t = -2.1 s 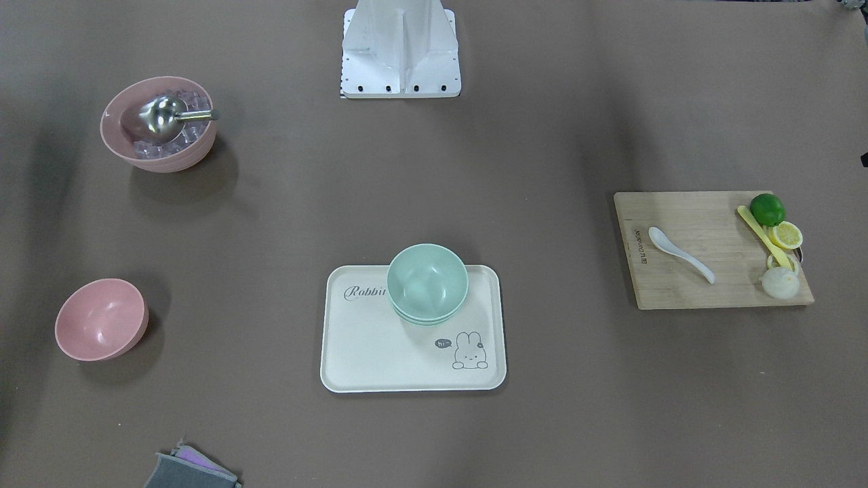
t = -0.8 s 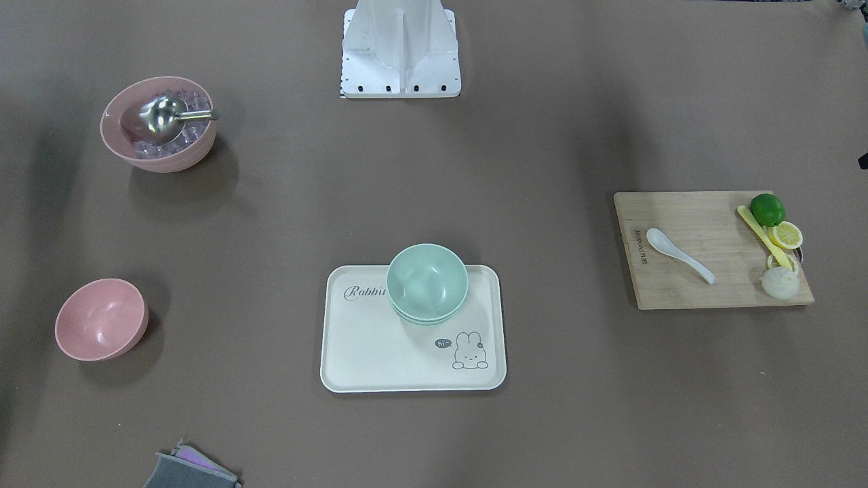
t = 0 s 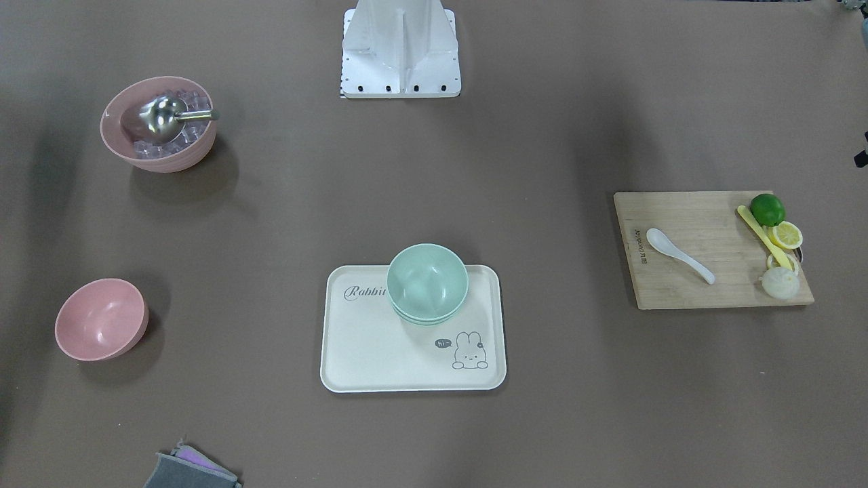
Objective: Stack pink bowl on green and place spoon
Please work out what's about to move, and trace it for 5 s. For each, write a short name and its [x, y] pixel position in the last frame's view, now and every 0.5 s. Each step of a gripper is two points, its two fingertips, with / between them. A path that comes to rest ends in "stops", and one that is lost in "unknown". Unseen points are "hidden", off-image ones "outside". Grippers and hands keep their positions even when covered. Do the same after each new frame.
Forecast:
small pink bowl: [102, 320] [102, 320] [102, 320] [102, 320] [102, 320] [102, 320] [102, 320] [102, 320] [102, 320] [102, 320] [171, 312]
robot's left gripper: outside/[860, 164] outside/[855, 162] outside/[855, 162] outside/[855, 161] outside/[854, 161] outside/[846, 165] [863, 177]/[821, 177] [800, 197]/[761, 204] [785, 202]/[747, 210] [781, 203]/[743, 211] [736, 214]/[701, 229]
robot's right gripper: outside outside outside outside outside outside outside [40, 274]/outside [84, 304]/[34, 306] [90, 315]/[59, 315] [101, 324]/[98, 324]

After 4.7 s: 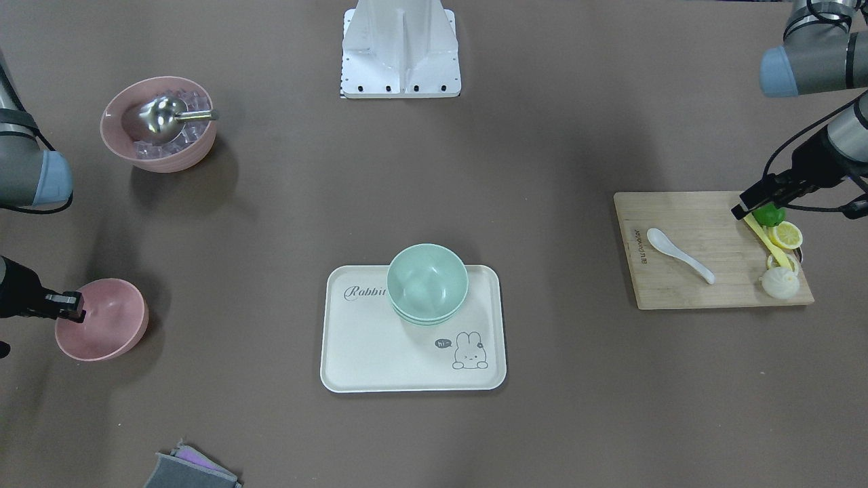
small pink bowl: [102, 320] [214, 307] [323, 294] [388, 267] [427, 252] [429, 256] [430, 264] [431, 276] stops
white soup spoon: [678, 253] [678, 253] [678, 253] [678, 253] [679, 253] [680, 253] [675, 253] [663, 255] [589, 261] [502, 269] [450, 277]
robot's left gripper: [773, 205]/[736, 215] [715, 218]/[683, 234] [696, 236]/[675, 248] [694, 246]/[677, 256] [690, 251]/[679, 257] [685, 254]/[683, 255] [681, 255]/[679, 256] [672, 257]/[670, 258] [601, 266]/[599, 268] [514, 272]/[511, 273] [452, 267]/[447, 270]
robot's right gripper: [86, 317]/[68, 317] [138, 325]/[136, 325] [292, 287]/[290, 287] [374, 253]/[372, 253] [393, 243]/[391, 243] [396, 244]/[394, 244] [389, 257]/[387, 257] [397, 264]/[391, 263] [404, 262]/[364, 257] [272, 267]/[221, 264] [222, 268]/[173, 267]

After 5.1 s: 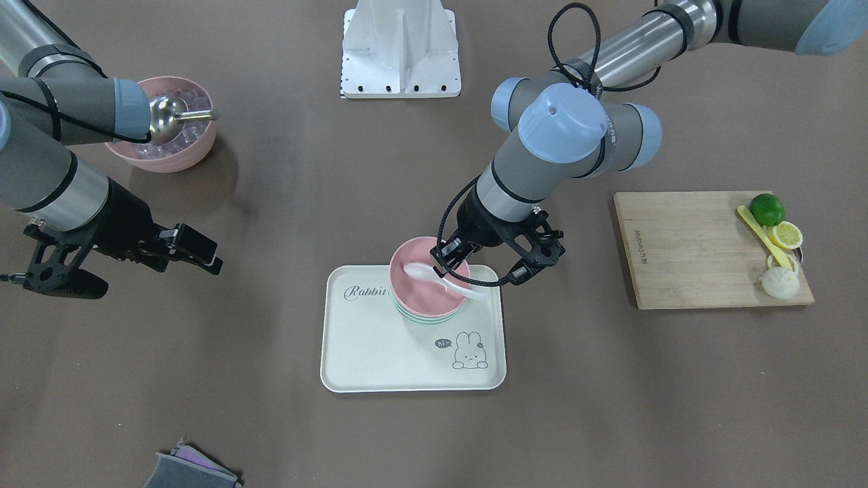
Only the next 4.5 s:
robot's left gripper: [451, 265]/[442, 271] [528, 230]/[493, 249] [693, 209]/[650, 211] [867, 198]/[813, 188] outside/[867, 177] outside/[867, 171] outside outside stops
robot's right gripper: [219, 269]/[170, 267] [180, 276]/[130, 273] [43, 280]/outside outside outside stops

